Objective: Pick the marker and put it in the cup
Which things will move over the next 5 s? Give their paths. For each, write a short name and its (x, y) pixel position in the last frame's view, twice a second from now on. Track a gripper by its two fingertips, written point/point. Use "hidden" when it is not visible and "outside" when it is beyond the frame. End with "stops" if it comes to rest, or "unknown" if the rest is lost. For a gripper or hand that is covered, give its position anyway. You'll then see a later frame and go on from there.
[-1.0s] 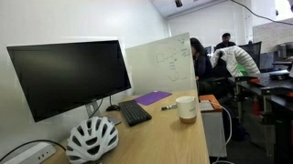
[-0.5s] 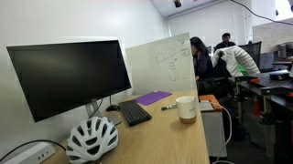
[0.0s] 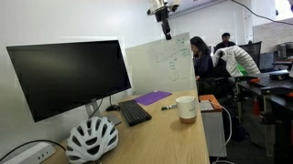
green-capped marker: (169, 107) (169, 107) (169, 107) (169, 107) (169, 107) (169, 107) (169, 105) (167, 99) (164, 94) (162, 88) (160, 82)
gripper: (168, 40)/(170, 40) (170, 61)/(174, 63) (171, 63)/(175, 65) (171, 77)/(175, 79) (172, 94)/(176, 98) (167, 102)/(170, 106) (165, 108)/(167, 110) (165, 106)/(165, 107) (158, 95)/(158, 96) (156, 86)/(154, 88) (154, 74)/(153, 76)

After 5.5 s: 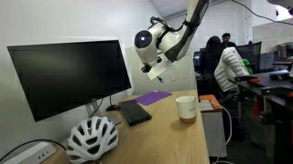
green-capped marker: (157, 76) (160, 75) (163, 73) (167, 78) (172, 82) (176, 87) (179, 88) (182, 91) hidden hidden (189, 100)
gripper: (154, 69)/(152, 70) (156, 69)/(154, 70) (159, 65)/(157, 67) (176, 60)/(173, 61) (176, 75)/(173, 75) (177, 80)/(174, 80) (179, 78)/(176, 78) (184, 81)/(180, 81) (186, 87)/(182, 87) (185, 88)/(171, 89) (176, 80)/(161, 86)

